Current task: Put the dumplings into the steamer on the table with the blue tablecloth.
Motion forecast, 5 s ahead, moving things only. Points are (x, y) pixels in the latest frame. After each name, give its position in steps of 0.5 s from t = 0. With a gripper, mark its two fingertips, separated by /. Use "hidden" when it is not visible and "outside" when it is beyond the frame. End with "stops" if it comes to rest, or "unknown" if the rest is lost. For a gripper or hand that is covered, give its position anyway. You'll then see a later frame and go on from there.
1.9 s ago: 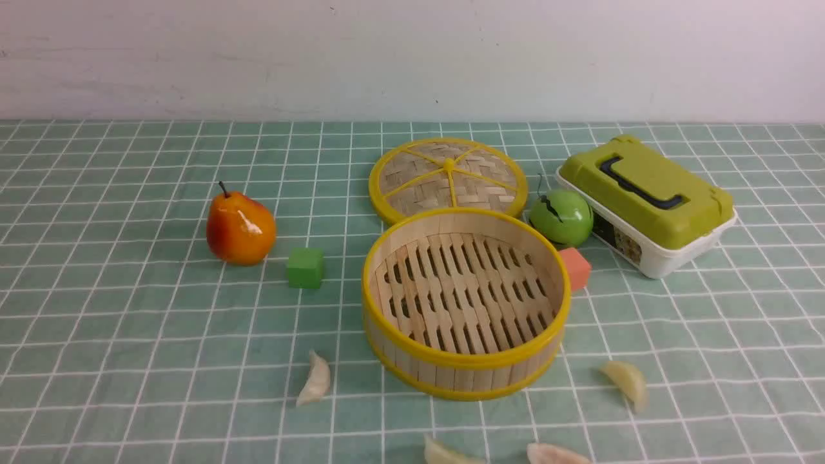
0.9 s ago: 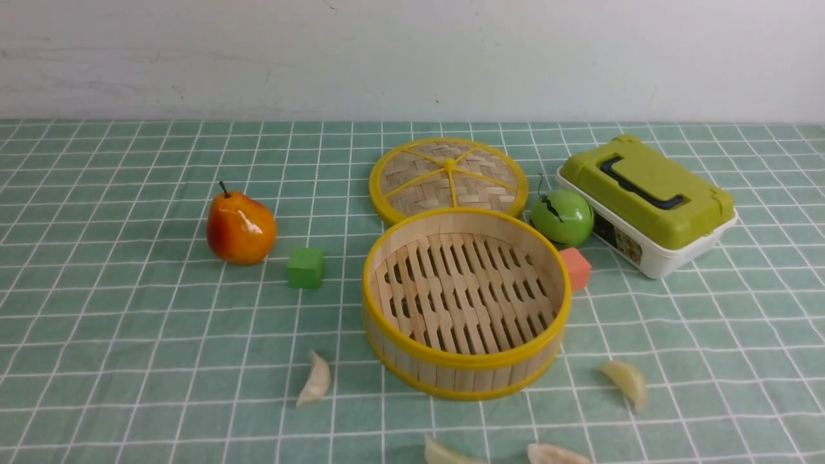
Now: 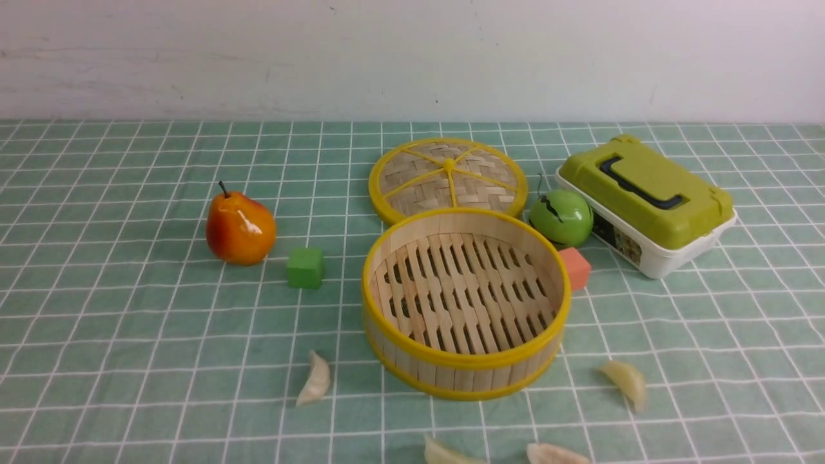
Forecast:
white dumpling: (314, 379) (314, 379) (314, 379) (314, 379) (325, 369) (379, 319) (433, 269) (465, 263) (481, 275) stops
robot's left gripper: outside outside outside (44, 435)/(44, 435) (254, 354)/(280, 357) (307, 381)/(353, 387) (350, 304)/(370, 310) (478, 277)/(496, 279) (456, 232)/(517, 242) (397, 385)/(424, 434) (450, 438)/outside
robot's right gripper: outside outside outside (760, 390)/(760, 390) (717, 463)/(718, 461) (724, 451)/(726, 448) (720, 438)/(723, 435) outside outside outside outside

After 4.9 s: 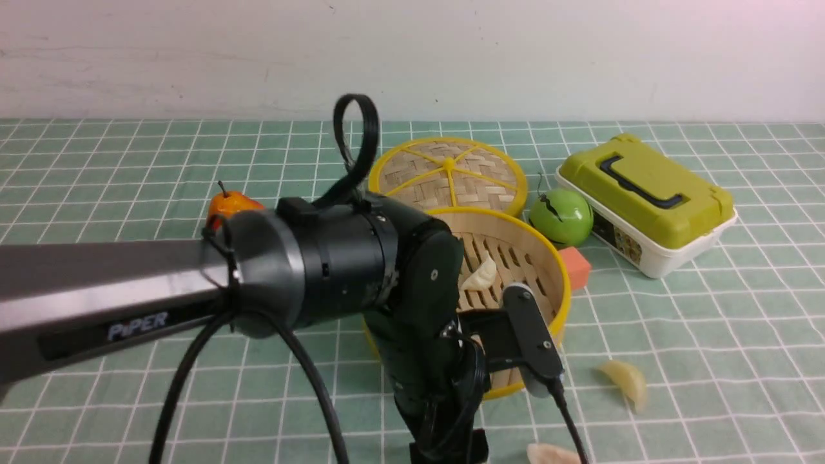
pale green dumpling: hidden hidden (411, 251) (413, 259) (416, 269) (416, 269) hidden hidden hidden hidden (416, 269)
pinkish white dumpling: (557, 456) (557, 456) (557, 456) (557, 456) (557, 456) (546, 444) (492, 381) (439, 318) (427, 305) stops
robot's left gripper: (451, 425)/outside (448, 463)/outside (461, 291)/(484, 303) (408, 280)/(428, 284) (385, 155)/(434, 164) (278, 159)/(278, 159) (14, 418)/(14, 418) outside outside outside outside
robot's right gripper: outside outside outside (761, 461)/(773, 450) (624, 408)/(661, 377) outside/(561, 451) (551, 450)/(571, 425) (415, 288)/(440, 273) (417, 308)/(466, 278) (614, 340)/(656, 317) (608, 393)/(637, 377)

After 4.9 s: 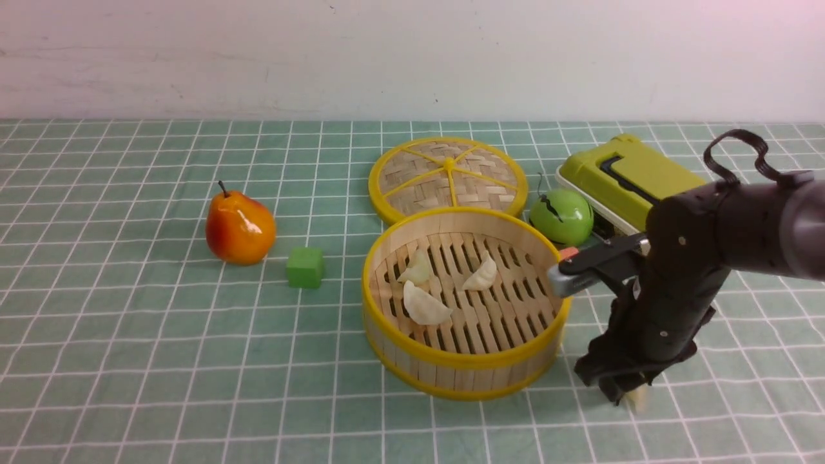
yellowish green dumpling: (627, 383) (548, 289) (497, 299) (484, 320) stops
robot's left gripper: outside outside outside (78, 420)/(78, 421) (146, 363)/(147, 363) (155, 406)/(157, 407) (154, 407)/(158, 408) (154, 406)/(159, 409) (154, 408)/(159, 410) (153, 408)/(160, 410) (152, 401)/(159, 404)
robot's right gripper: (605, 392)/(637, 374) (584, 287)/(606, 275) (473, 323)/(494, 308) (509, 231)/(543, 213) (717, 264)/(717, 264) outside (822, 330)/(824, 329) outside outside stops

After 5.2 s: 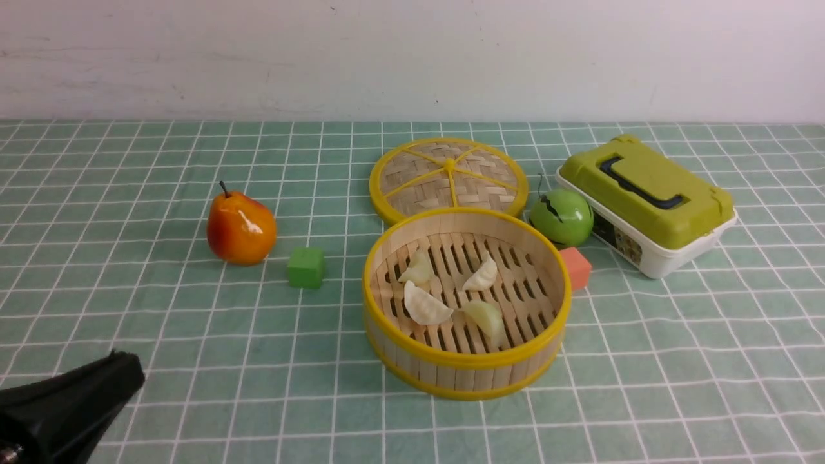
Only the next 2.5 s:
robot's left gripper: (138, 374)/(138, 374) outside outside stops

